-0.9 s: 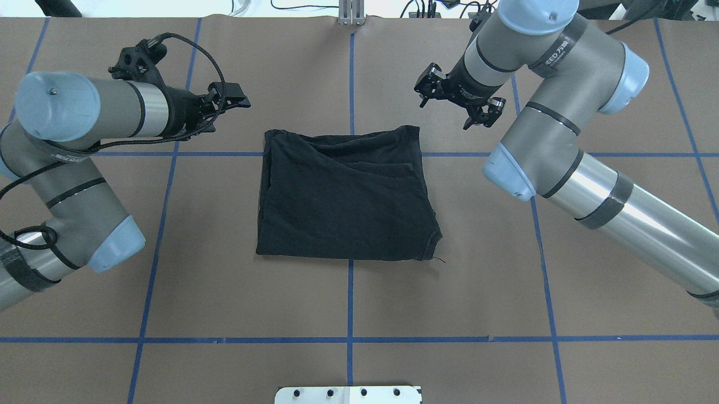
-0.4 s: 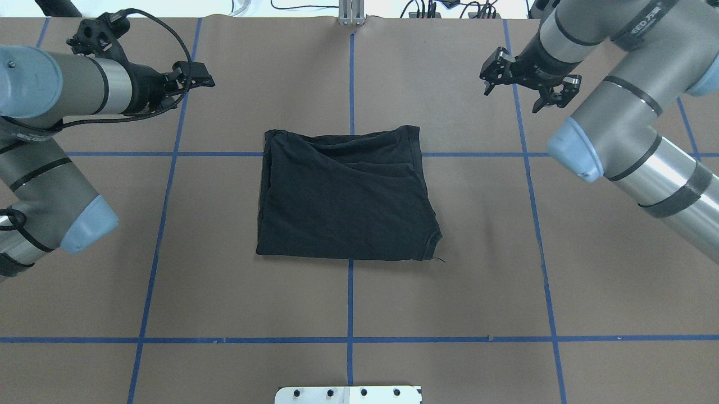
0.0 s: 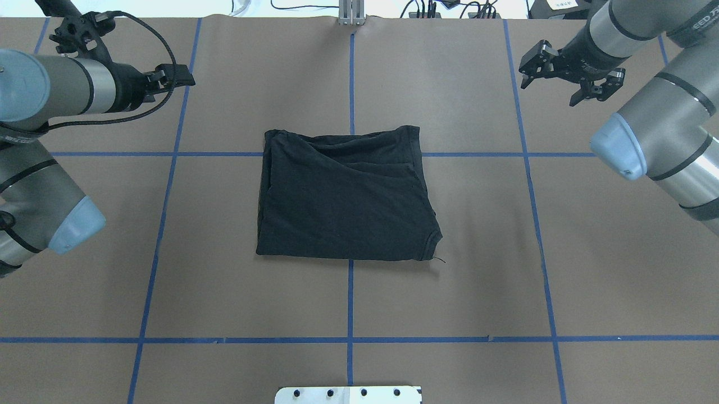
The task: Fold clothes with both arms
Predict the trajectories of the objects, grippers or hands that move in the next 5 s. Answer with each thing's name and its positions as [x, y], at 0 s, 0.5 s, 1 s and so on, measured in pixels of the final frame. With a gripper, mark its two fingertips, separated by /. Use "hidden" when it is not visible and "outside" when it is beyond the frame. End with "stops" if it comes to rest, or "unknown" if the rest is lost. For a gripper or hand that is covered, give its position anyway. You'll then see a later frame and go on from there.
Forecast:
robot's left gripper: [155, 95]/[192, 81] [128, 105]/[167, 98] [39, 106]/[82, 113] outside outside outside outside outside outside outside outside
robot's right gripper: [525, 86]/[569, 102] [568, 77]/[613, 89] [644, 92]/[690, 94] [715, 121]/outside outside outside outside outside outside stops

